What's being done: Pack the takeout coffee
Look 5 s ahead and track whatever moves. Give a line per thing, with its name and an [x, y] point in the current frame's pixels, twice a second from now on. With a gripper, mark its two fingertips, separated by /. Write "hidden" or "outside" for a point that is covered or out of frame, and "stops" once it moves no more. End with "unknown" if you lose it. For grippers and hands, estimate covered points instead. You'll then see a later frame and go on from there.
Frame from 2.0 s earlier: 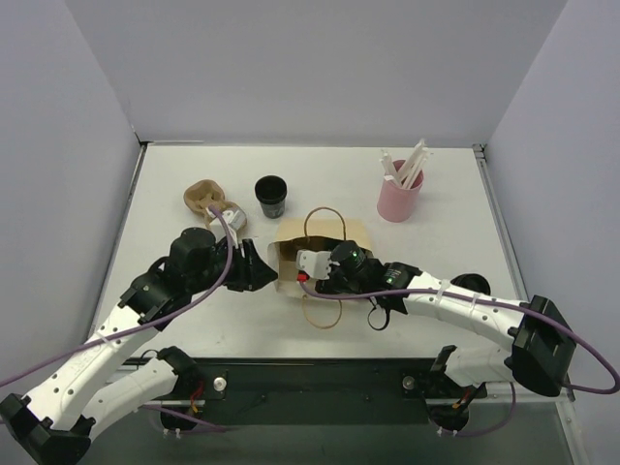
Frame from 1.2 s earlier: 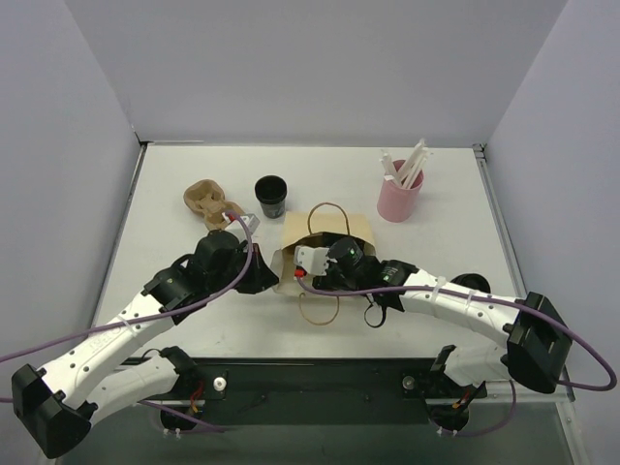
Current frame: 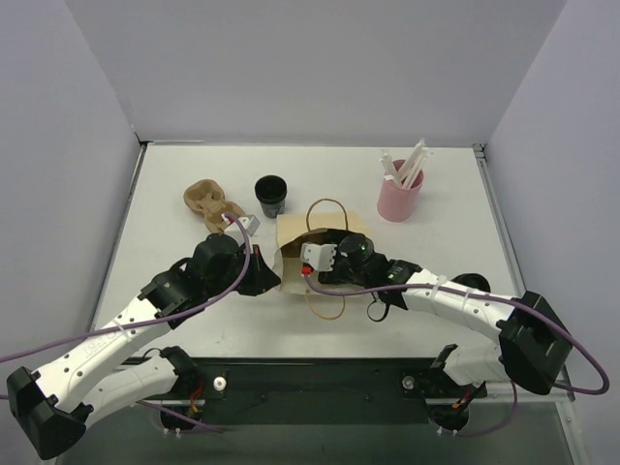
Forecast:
brown paper bag: [324, 253] [322, 252] [320, 252] [318, 251] [316, 249] [316, 248] [326, 250] [336, 252] [337, 256] stops
robot's left gripper: [279, 280]/[279, 280] [280, 280]/[280, 280] [279, 282]/[279, 282] [278, 283]/[278, 283] [278, 283]/[278, 283] [281, 281]/[281, 281] [284, 276]/[284, 276] [285, 270]/[285, 270] stops
robot's right gripper: [339, 259]/[344, 235] [335, 254]/[341, 232] [333, 252]/[339, 230] [331, 252]/[338, 230] [328, 250]/[334, 228] [329, 250]/[337, 224] [338, 256]/[347, 228] [347, 264]/[358, 236] [356, 273]/[366, 250] [360, 280]/[372, 255] [361, 278]/[373, 255]

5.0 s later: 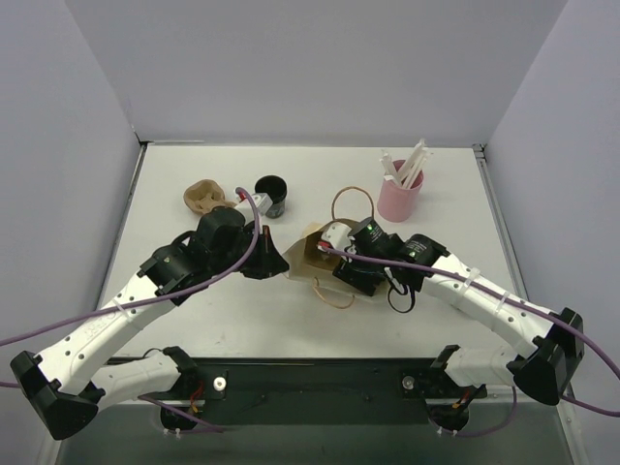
brown paper bag: [338, 259] [340, 258] [340, 257] [341, 256] [341, 256] [339, 256] [337, 257] [335, 253] [335, 247] stops
robot's left gripper: [287, 266]/[287, 266] [288, 262]/[288, 262] [289, 263]/[289, 263] [290, 260]/[290, 260] [288, 264]/[288, 264] [287, 261]/[287, 261] [288, 264]/[288, 264] [281, 257]/[288, 255] [259, 218]/[276, 213] [237, 225]/[267, 222] [216, 239]/[251, 236]
robot's right gripper: [362, 278]/[374, 255] [362, 279]/[376, 255] [364, 279]/[377, 256] [362, 278]/[379, 251] [366, 273]/[377, 256] [361, 274]/[370, 260] [356, 277]/[365, 263] [353, 260]/[365, 245] [357, 221]/[372, 207] [403, 158]/[425, 155] [402, 167]/[415, 166]

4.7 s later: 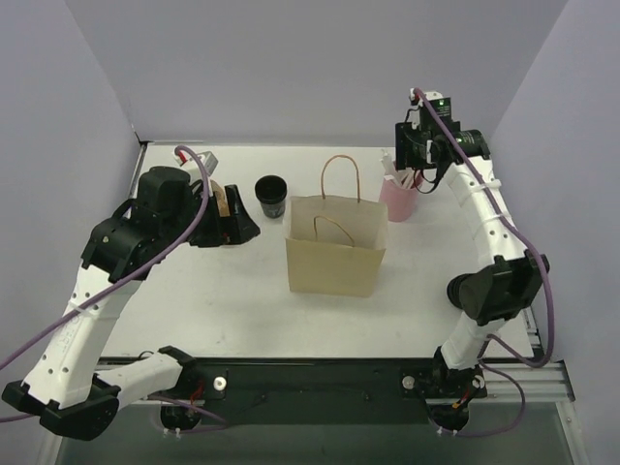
white wrapped straw: [409, 164] [409, 164] [409, 163] [408, 163] [408, 162] [409, 161] [418, 145] [392, 174] [364, 206] [324, 220] hidden
robot's left gripper: [226, 232]/[259, 229] [213, 242]/[248, 239] [213, 243]/[248, 240] [215, 241]/[250, 237] [218, 242]/[253, 238] [220, 236]/[254, 232] [222, 234]/[256, 231] [223, 235]/[257, 232] [222, 235]/[256, 232] [220, 239]/[254, 237] [233, 226]/[264, 225]
robot's right gripper: [401, 162]/[420, 161] [418, 150]/[428, 151] [425, 152]/[431, 153] [425, 151]/[425, 151] [432, 150]/[432, 150] [429, 133]/[429, 133] [443, 124]/[443, 124] [437, 153]/[437, 153] [387, 178]/[387, 178] [314, 199]/[318, 198] [337, 205]/[376, 195]

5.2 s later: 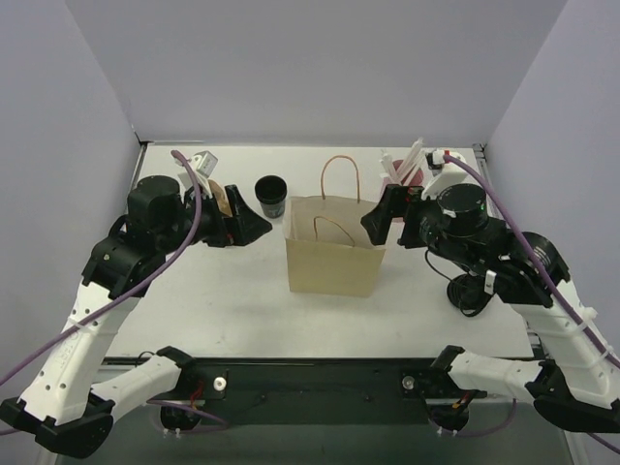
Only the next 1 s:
robot's right gripper: [362, 220]/[401, 217] [371, 237]/[408, 241] [372, 236]/[409, 241]

